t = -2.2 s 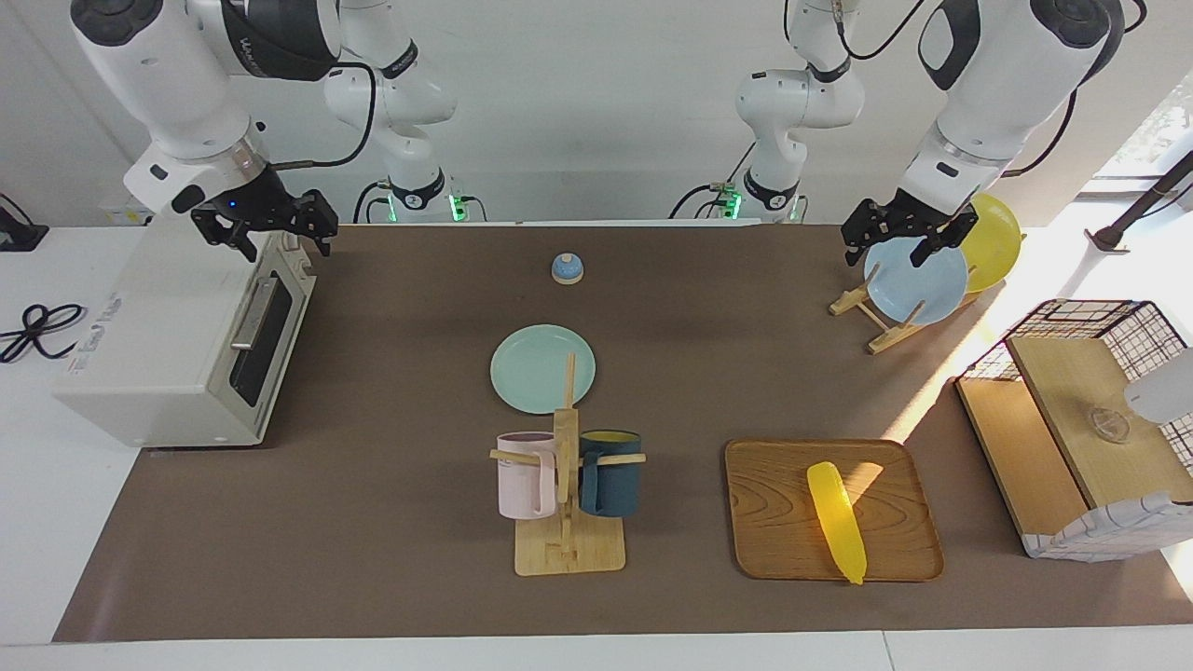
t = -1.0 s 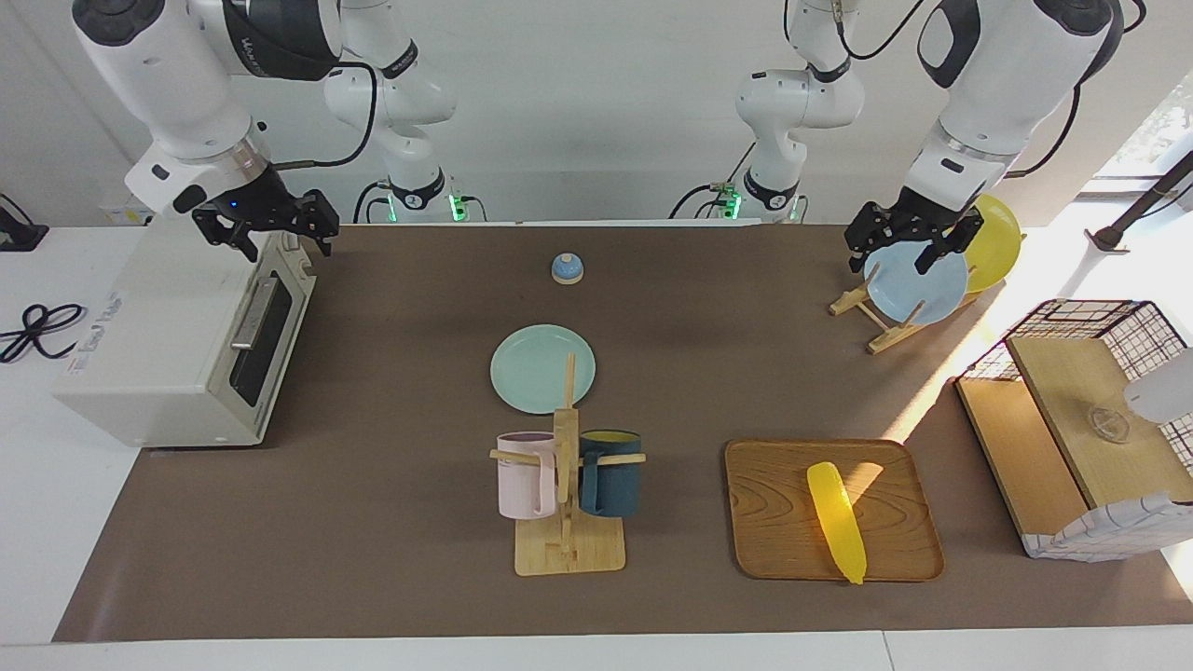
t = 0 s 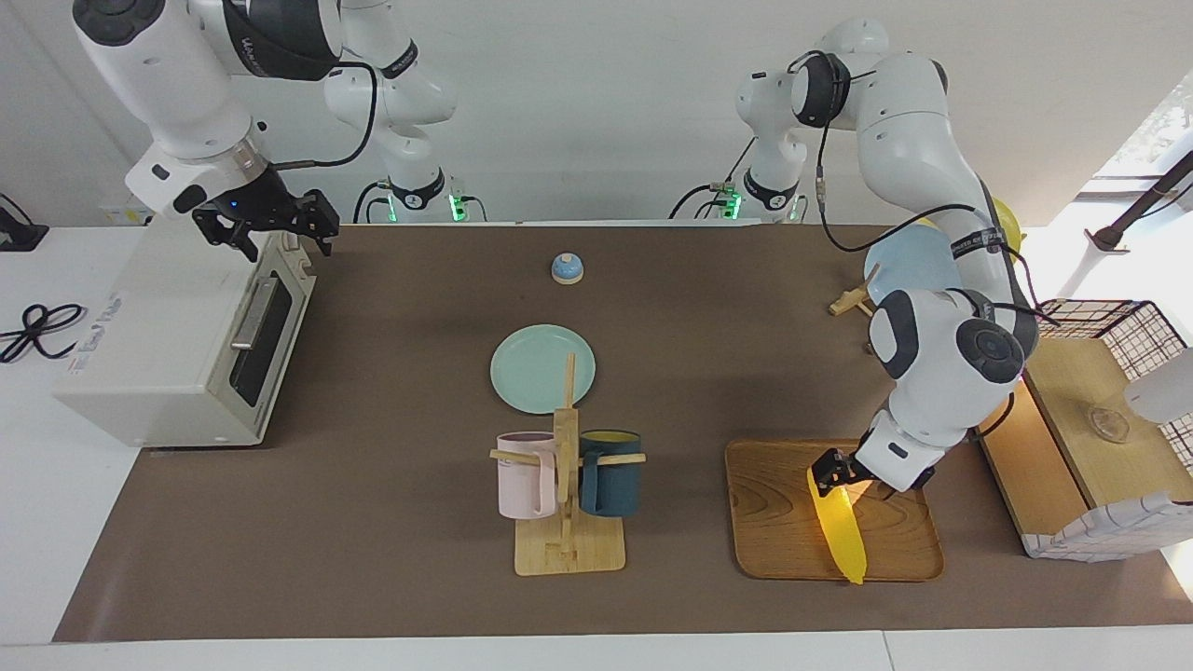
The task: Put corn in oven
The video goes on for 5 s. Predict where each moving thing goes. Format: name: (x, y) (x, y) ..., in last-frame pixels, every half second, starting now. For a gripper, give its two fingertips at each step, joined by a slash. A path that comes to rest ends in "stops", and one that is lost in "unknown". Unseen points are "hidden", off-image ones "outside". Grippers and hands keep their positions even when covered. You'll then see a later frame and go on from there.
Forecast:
yellow corn cob: (837, 520) (837, 520) (840, 520) (843, 517) (816, 428) (710, 353) (627, 352) (549, 360) (543, 364) stops
robot's left gripper: (828, 492)/(884, 493) (823, 514)/(879, 518) (829, 519)/(865, 522) (831, 518)/(864, 521) (816, 433)/(851, 436) (661, 337)/(693, 338) (556, 329)/(586, 332) (528, 364)/(558, 367) (527, 368)/(562, 371) (535, 365)/(585, 368) (684, 359)/(741, 360)
robot's right gripper: (256, 256)/(324, 251) (256, 256)/(324, 251) (256, 256)/(324, 251) (259, 256)/(327, 251) (261, 256)/(328, 251) (261, 256)/(328, 251) (263, 258)/(327, 253) (279, 277)/(290, 277) (272, 296)/(272, 296) (259, 299)/(259, 299) (258, 300)/(259, 300)

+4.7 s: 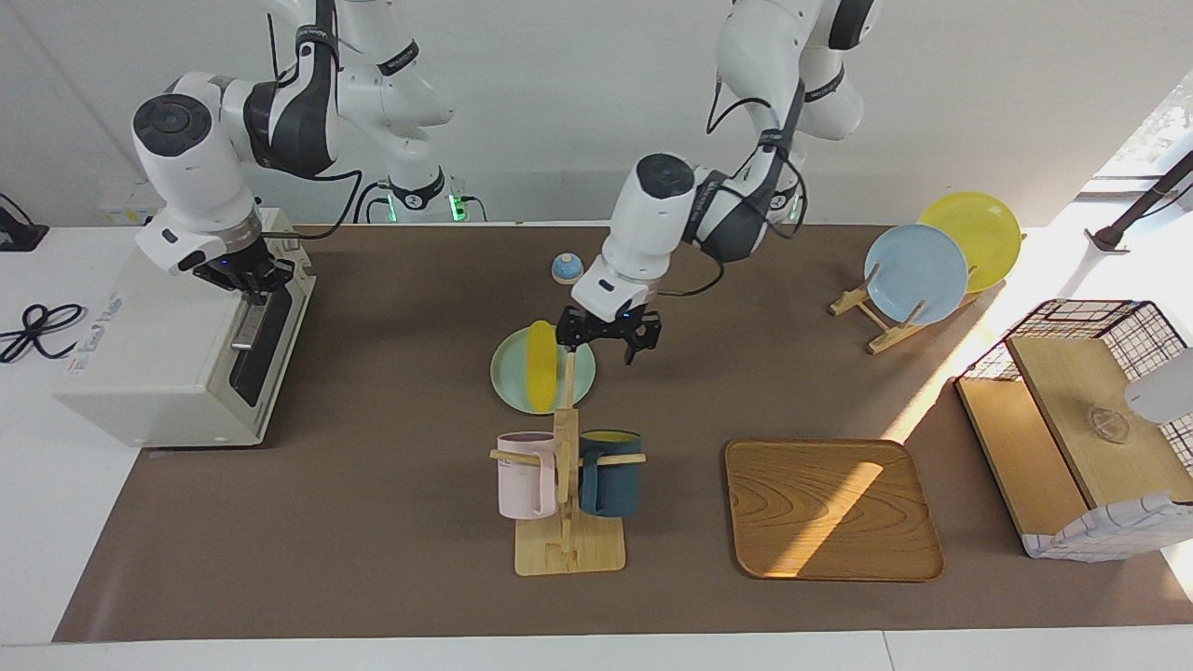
yellow corn cob: (541, 365) (541, 365) (541, 365) (541, 365) (541, 365) (541, 365) (541, 365) (541, 365) (537, 361) (492, 353) (417, 338)
light green plate: (542, 369) (542, 369) (542, 369) (542, 369) (542, 369) (542, 369) (542, 369) (542, 369) (539, 366) (495, 357) (422, 340)
oven door with glass window: (267, 339) (267, 339) (280, 343) (312, 361) (324, 367) stops
robot's left gripper: (566, 363)/(618, 365) (738, 358)/(795, 359) (867, 302)/(929, 302) (862, 248)/(924, 248) (862, 263)/(924, 263) (861, 268)/(924, 269) stops
robot's right gripper: (258, 300)/(259, 300) (261, 301)/(262, 301) (306, 312)/(307, 312) (375, 355)/(375, 355) (383, 366)/(383, 366) (465, 362)/(499, 362) (558, 349)/(609, 352) (576, 363)/(608, 365) (589, 364)/(591, 364) (561, 361)/(563, 362) (481, 341)/(482, 341)

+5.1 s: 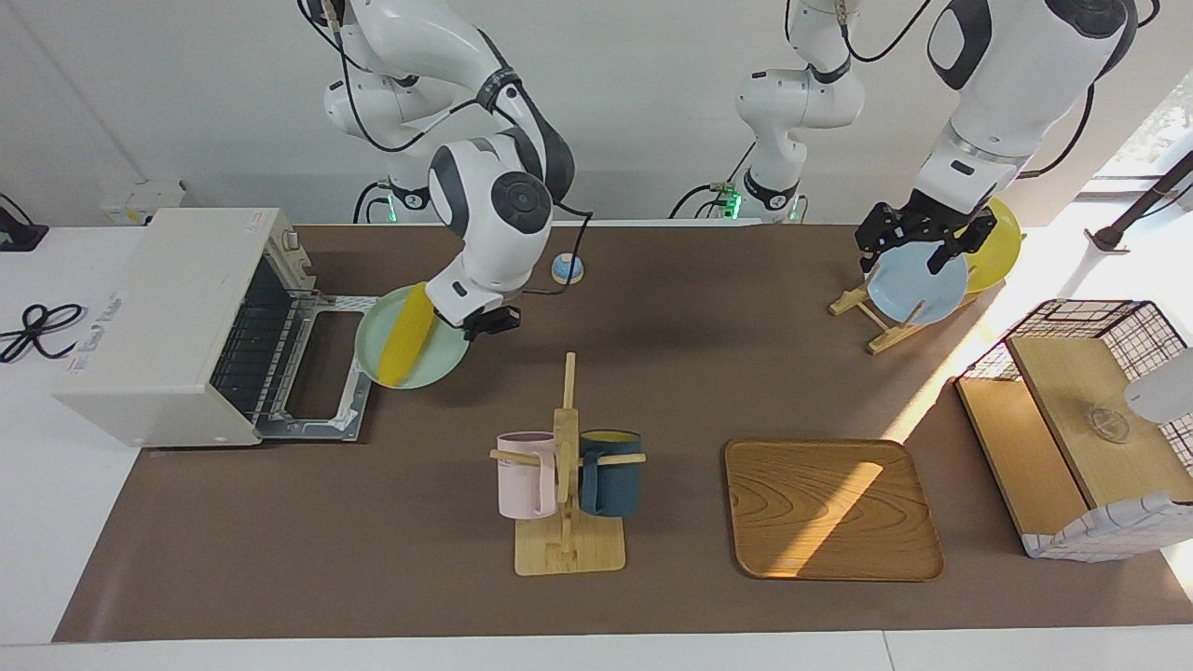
yellow corn cob: (406, 334) (311, 339) (266, 339) (256, 339) (264, 341) (268, 341) (268, 341) (268, 341) (267, 339) hidden hidden
light green plate: (412, 335) (320, 337) (272, 339) (262, 339) (270, 341) (270, 341) (270, 341) (270, 341) (265, 341) (249, 343) (244, 343)
oven door with glass window: (324, 367) (324, 367) (324, 367) (324, 367) (324, 367) (324, 367) (324, 367) (324, 366) (316, 361) (278, 344) (267, 339)
robot's right gripper: (470, 338)/(472, 338) (375, 339)/(376, 339) (323, 334)/(325, 334) (314, 339)/(315, 339) (299, 336)/(327, 339) (347, 357)/(352, 357) (403, 373)/(403, 373) (385, 370)/(386, 370) (366, 356)/(366, 356) (256, 311)/(257, 311) (245, 308)/(273, 307)

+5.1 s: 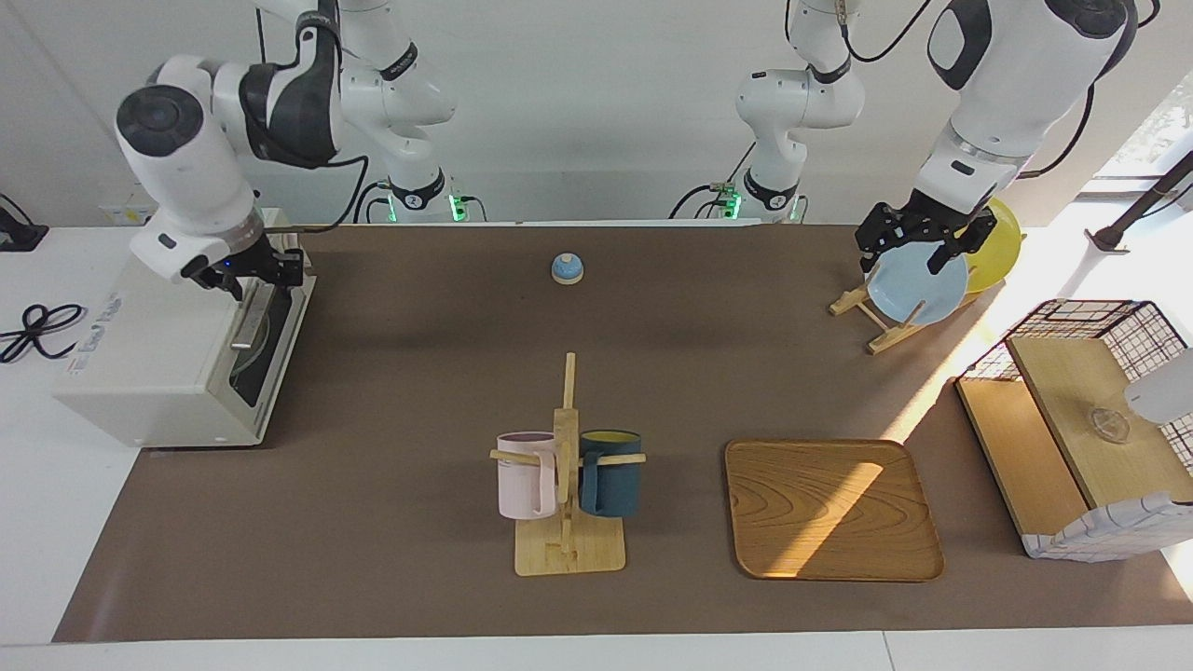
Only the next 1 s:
robot's right gripper: (240, 293)/(284, 292) (230, 233)/(299, 228) (233, 233)/(303, 228)

